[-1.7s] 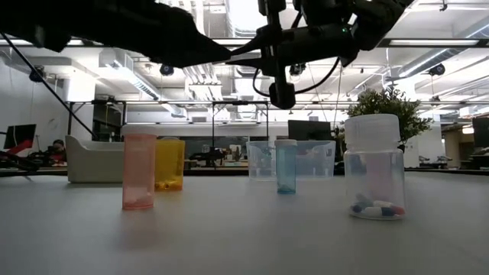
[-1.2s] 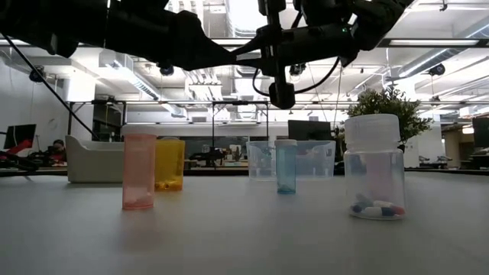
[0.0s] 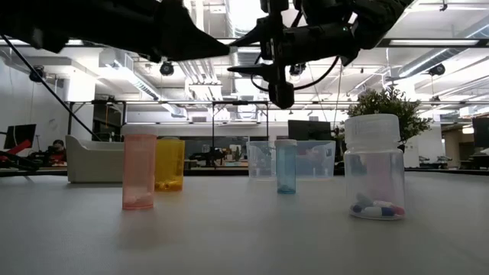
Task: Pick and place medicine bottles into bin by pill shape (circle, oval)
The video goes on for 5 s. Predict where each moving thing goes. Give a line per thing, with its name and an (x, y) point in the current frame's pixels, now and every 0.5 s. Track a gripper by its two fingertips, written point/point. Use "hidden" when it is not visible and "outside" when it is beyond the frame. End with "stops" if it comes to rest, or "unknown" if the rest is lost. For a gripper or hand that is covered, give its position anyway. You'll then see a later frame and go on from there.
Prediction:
robot's left gripper: (215, 51)/(224, 51) (174, 105)/(177, 103) (169, 122)/(171, 124) (163, 130)/(166, 131) (167, 132)/(171, 133) stops
robot's right gripper: (225, 51)/(228, 68) (239, 43)/(242, 63) stops

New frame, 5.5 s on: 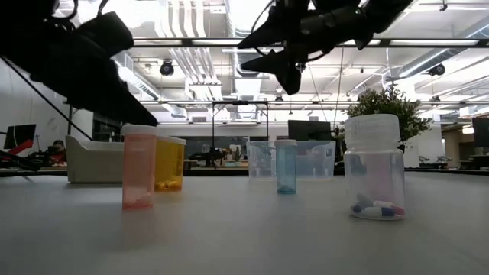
robot's left gripper: (154, 123)/(153, 120) (157, 66)/(152, 62) (153, 38)/(154, 38) (153, 38)/(154, 38) (153, 40)/(154, 40) (153, 40)/(154, 39) (154, 40)/(154, 40) (154, 40)/(155, 40) (154, 41)/(155, 41) (154, 41)/(155, 41) (150, 66)/(147, 61)
robot's right gripper: (238, 50)/(241, 67) (188, 85)/(189, 87) (145, 113)/(145, 113) (144, 128)/(144, 128) (146, 135)/(146, 135) (146, 130)/(146, 130) (159, 100)/(159, 100) (166, 114)/(166, 114) (163, 136)/(163, 136) (163, 131)/(163, 131) (179, 101)/(179, 101)

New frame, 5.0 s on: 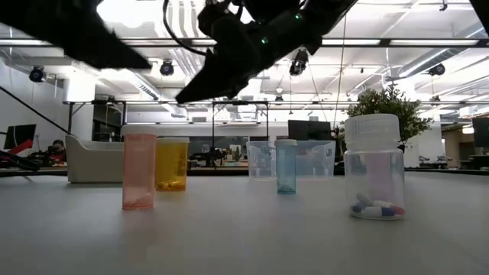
robot's left gripper: (150, 66)/(147, 61) (176, 106)/(176, 106) (190, 132)/(190, 132) (191, 135)/(191, 135) (180, 101)/(180, 101) (139, 117)/(139, 117) (138, 122)/(138, 122) (138, 123)/(138, 123) (141, 117)/(141, 117) (175, 93)/(175, 93) (180, 120)/(180, 120)
robot's right gripper: (179, 101)/(179, 101) (193, 109)/(193, 109) (221, 88)/(221, 88) (226, 86)/(226, 86) (214, 91)/(214, 91) (163, 121)/(163, 121) (156, 137)/(156, 137) (152, 151)/(152, 151) (157, 121)/(157, 121) (191, 69)/(191, 69) (182, 96)/(182, 96)

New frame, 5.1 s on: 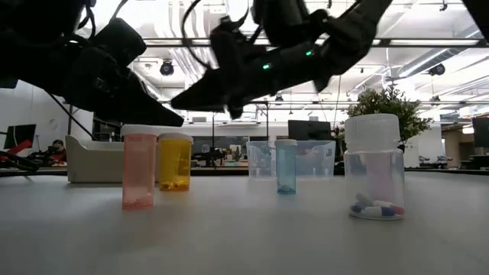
robot's left gripper: (180, 121)/(180, 121) (176, 127)/(176, 127) (172, 134)/(172, 134) (173, 133)/(173, 133) (175, 121)/(175, 121) (176, 125)/(176, 125) (174, 138)/(174, 138) (174, 138)/(174, 138) (176, 120)/(176, 120) (181, 63)/(181, 63) (187, 38)/(187, 38)
robot's right gripper: (172, 104)/(172, 104) (167, 129)/(167, 129) (173, 141)/(173, 141) (175, 142)/(175, 142) (174, 122)/(174, 122) (181, 136)/(181, 136) (183, 139)/(183, 139) (181, 157)/(181, 157) (180, 118)/(180, 118) (213, 77)/(213, 77) (273, 55)/(273, 55)

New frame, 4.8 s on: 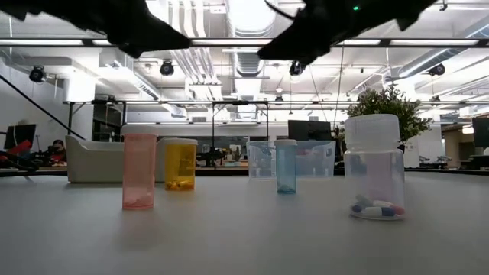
amber pill bottle: (180, 164) (180, 164) (180, 164) (180, 164) (181, 161) (182, 154) (210, 124) (259, 109) (299, 144) (303, 155) (301, 163)
robot's left gripper: (188, 44)/(188, 44) (182, 15)/(182, 15) (165, 16)/(165, 16) (161, 12)/(161, 12) stops
robot's right gripper: (258, 58)/(258, 58) (268, 57)/(268, 58) (230, 105)/(236, 111) (183, 151)/(196, 149) (175, 161)/(186, 158) (176, 156)/(185, 154) (199, 105)/(207, 108) (261, 106)/(271, 108) (291, 138)/(301, 138) (296, 151)/(307, 151) (293, 156)/(307, 155)

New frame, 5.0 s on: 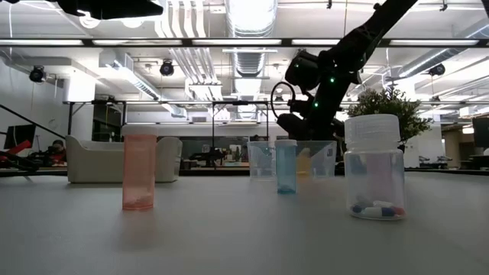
blue pill bottle: (286, 167) (286, 167) (286, 167) (286, 167) (286, 167) (286, 167) (286, 167) (287, 163) (292, 141) hidden hidden
robot's left gripper: (161, 11)/(161, 11) (161, 11)/(161, 11) (175, 6)/(175, 6) outside (262, 54)/(262, 54) (279, 106)/(281, 102) (285, 132)/(290, 128) (288, 147)/(292, 144) (291, 128)/(293, 127) outside outside
robot's right gripper: (293, 156)/(307, 155) (281, 130)/(296, 131) (302, 91)/(307, 94) (327, 46)/(323, 54) (346, 11)/(337, 23) (346, 16)/(337, 27) (346, 20)/(337, 31) stops

